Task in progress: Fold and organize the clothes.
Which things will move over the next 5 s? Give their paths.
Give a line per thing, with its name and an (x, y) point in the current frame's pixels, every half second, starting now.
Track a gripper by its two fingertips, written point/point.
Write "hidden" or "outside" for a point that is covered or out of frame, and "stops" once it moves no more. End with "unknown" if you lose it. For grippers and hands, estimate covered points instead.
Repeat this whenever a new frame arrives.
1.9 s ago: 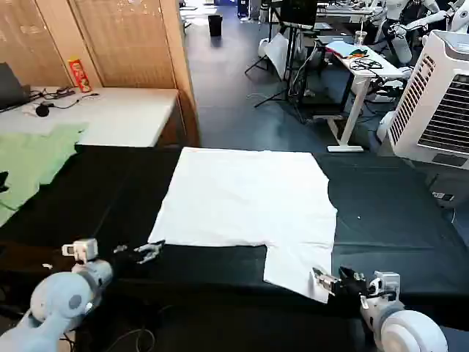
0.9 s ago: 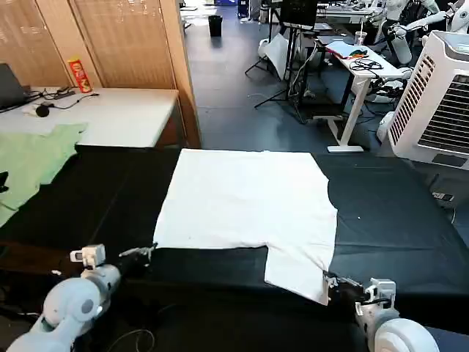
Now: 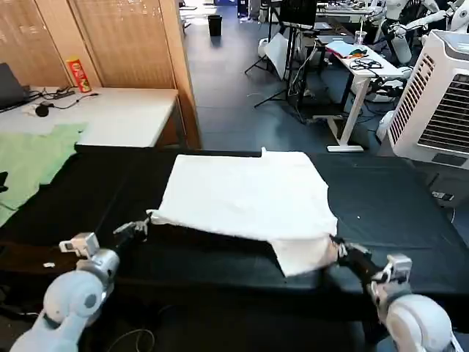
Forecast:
white printed T-shirt: (251, 201) (245, 193) (246, 192) (247, 192) (247, 194) (248, 198) (249, 208) (251, 220) (251, 224) stops
left gripper: (149, 215)/(152, 213) (153, 202)/(156, 199) (147, 201)/(162, 198) (146, 208)/(168, 204) (151, 221)/(169, 218) (157, 227)/(162, 225) (148, 233)/(160, 230) (137, 239)/(159, 235) (142, 202)/(167, 200) (155, 174)/(175, 174) (165, 176)/(176, 175)
right gripper: (330, 235)/(333, 236) (317, 207)/(320, 208) (313, 211)/(328, 209) (313, 220)/(334, 217) (320, 231)/(334, 229) (328, 236)/(333, 235) (329, 241)/(342, 240) (329, 247)/(354, 243) (324, 203)/(351, 199) (309, 170)/(330, 168) (300, 172)/(311, 171)

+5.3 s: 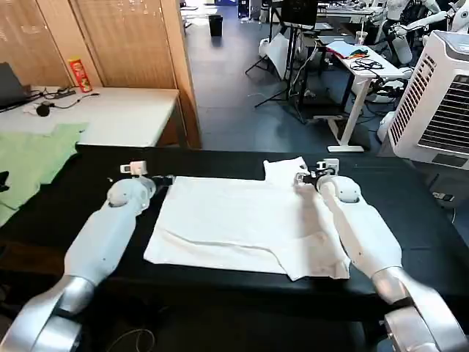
white printed T-shirt: (251, 224) (250, 225) (249, 225) (248, 227) (249, 236) (250, 241) stops
left gripper: (172, 178)/(175, 177) (169, 177)/(172, 176) (166, 177)/(169, 175) (160, 181)/(163, 180) (153, 213)/(156, 211) (145, 232)/(156, 230) (141, 221)/(165, 220) (154, 211)/(174, 208) (160, 210)/(168, 207) (160, 209)/(163, 207) (159, 218)/(163, 215)
right gripper: (298, 175)/(301, 174) (305, 175)/(309, 173) (313, 174)/(316, 173) (322, 180)/(325, 178) (328, 212)/(331, 211) (327, 231)/(338, 230) (325, 220)/(348, 217) (321, 208)/(340, 207) (323, 211)/(331, 210) (325, 210)/(331, 208) (321, 206)/(335, 205)

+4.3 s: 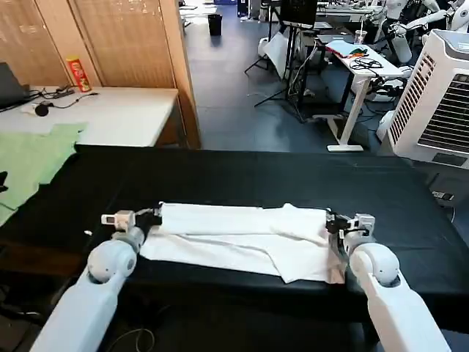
white printed T-shirt: (247, 240) (248, 240) (248, 241) (249, 241) (202, 232) (197, 232) (217, 234) (219, 234) stops
left gripper: (160, 205)/(163, 204) (159, 214)/(163, 212) (159, 223)/(163, 220) (158, 232)/(163, 227) (114, 213)/(117, 210) (145, 216)/(149, 213) (234, 224)/(240, 221) (241, 213)/(261, 217) (196, 208)/(227, 213) (168, 211)/(195, 212) (175, 216)/(190, 215)
right gripper: (326, 211)/(330, 210) (322, 208)/(334, 206) (318, 204)/(338, 203) (314, 200)/(341, 199) (319, 198)/(346, 197) (322, 202)/(350, 203) (331, 210)/(360, 210) (309, 214)/(336, 210) (277, 219)/(301, 211) (267, 220)/(291, 211) (275, 216)/(300, 208)

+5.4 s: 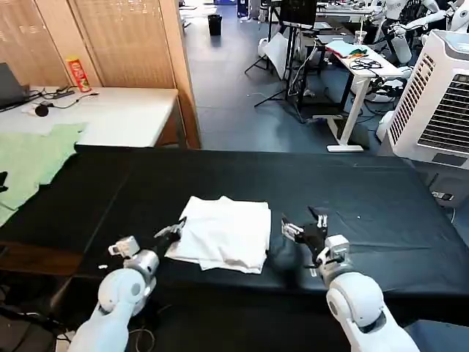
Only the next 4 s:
white printed T-shirt: (222, 233) (188, 231) (110, 213) (170, 220) (196, 235) (196, 235) (233, 232) stops
left gripper: (181, 221)/(186, 216) (149, 216)/(153, 213) (95, 178)/(99, 175) (184, 202)/(189, 198) (213, 201)/(239, 211) (194, 202)/(222, 211) (156, 213)/(192, 216) (141, 227)/(179, 227) (122, 259)/(164, 265)
right gripper: (281, 213)/(308, 206) (279, 215)/(307, 208) (277, 212)/(304, 205) (277, 226)/(304, 219) (253, 243)/(276, 232) (235, 237)/(248, 238) (274, 232)/(279, 232) (285, 228)/(311, 214) (303, 260)/(335, 251)

